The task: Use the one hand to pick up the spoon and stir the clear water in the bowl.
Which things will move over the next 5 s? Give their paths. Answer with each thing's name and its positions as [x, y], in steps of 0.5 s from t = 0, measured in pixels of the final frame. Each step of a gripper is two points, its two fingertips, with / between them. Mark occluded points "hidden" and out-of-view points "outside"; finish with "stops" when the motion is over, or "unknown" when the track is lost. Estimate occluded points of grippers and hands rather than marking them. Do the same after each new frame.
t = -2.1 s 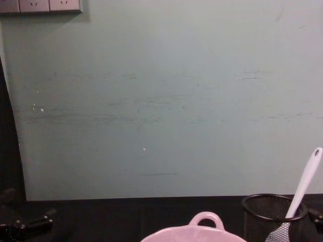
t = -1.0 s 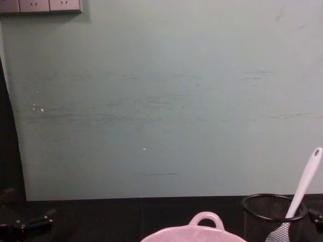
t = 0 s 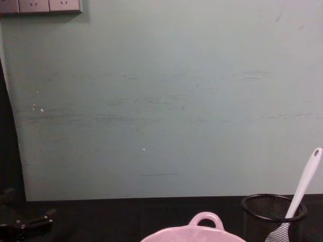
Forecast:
white silicone spatula spoon: [292, 211] [292, 211] [292, 211] [293, 209] [292, 200] [285, 163] [276, 136] [278, 128] [278, 127] [249, 129] [203, 133]
robot's right gripper: outside [298, 162]/outside [296, 152]/[316, 167] [301, 154]/[309, 161] [304, 144]/[307, 146] [275, 102]/[279, 103] [264, 71]/[268, 71] [265, 65]/[269, 65] [264, 66]/[268, 66] [264, 66]/[268, 66] [195, 66]/[199, 66]

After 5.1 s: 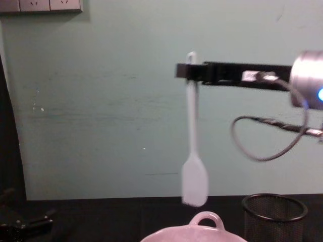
white silicone spatula spoon: [193, 134] [184, 159] [174, 184] [175, 202] [192, 209] [171, 222] [165, 207] [206, 206] [204, 219] [171, 217] [182, 204]
robot's right gripper: [178, 71]/[183, 71] [151, 114]/[156, 113] [146, 140]/[150, 139] [159, 140]/[163, 139] [189, 144]/[193, 143] [150, 153]/[155, 152] [146, 142]/[151, 141] [194, 142]/[198, 141] [190, 150]/[195, 149] [150, 151]/[155, 150] [169, 141]/[174, 141]

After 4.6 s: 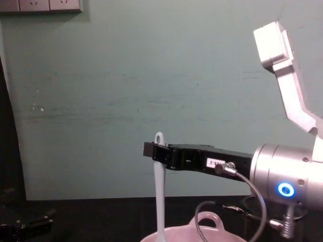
white silicone spatula spoon: [160, 215] [190, 202] [221, 211] [185, 226] [166, 216] [195, 199] [206, 210] [166, 218] [176, 197] [194, 204] [204, 208]
robot's right gripper: [148, 148]/[153, 147] [180, 141]/[185, 141] [209, 145]/[213, 145] [164, 157]/[169, 156] [150, 150]/[155, 150] [185, 141]/[189, 141] [190, 147]/[195, 146] [143, 152]/[148, 151] [163, 137]/[168, 136] [190, 139]/[194, 138] [162, 147]/[167, 146]

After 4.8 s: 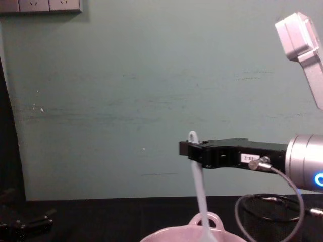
white silicone spatula spoon: [203, 211] [205, 206] [206, 201] [203, 200] [181, 214] [161, 203] [166, 208] [170, 213] [174, 208] [178, 196] [178, 202]
robot's right gripper: [183, 147]/[187, 146] [145, 142]/[149, 142] [168, 132]/[173, 132] [197, 138]/[201, 137] [167, 143]/[172, 142] [148, 136]/[153, 136] [176, 132]/[181, 131] [180, 141]/[184, 140] [130, 142]/[136, 141] [152, 133]/[157, 132] [195, 142]/[200, 141]

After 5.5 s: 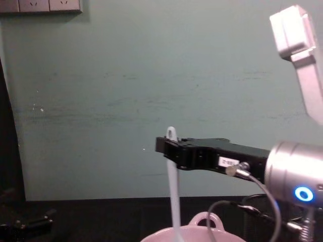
white silicone spatula spoon: [176, 213] [186, 194] [196, 175] [207, 157] [218, 82] [243, 109] [268, 135] [280, 165] [280, 191] [277, 203] [280, 209]
robot's right gripper: [160, 143]/[165, 142] [154, 140]/[159, 139] [194, 134]/[199, 133] [195, 91]/[200, 90] [204, 15]/[210, 14] [237, 8]/[243, 7] [265, 63]/[270, 63] [280, 104]/[284, 105] [280, 132]/[284, 133] [275, 144]/[278, 146] [279, 152]/[287, 155]

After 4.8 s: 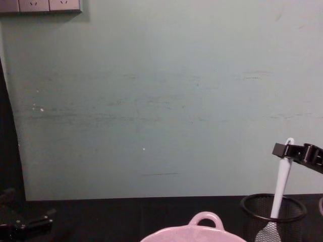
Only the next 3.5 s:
white silicone spatula spoon: [277, 207] [286, 212] stops
robot's right gripper: [277, 149]/[280, 150] [281, 156]/[296, 163] [289, 168]/[317, 177] [316, 174]/outside outside outside stops

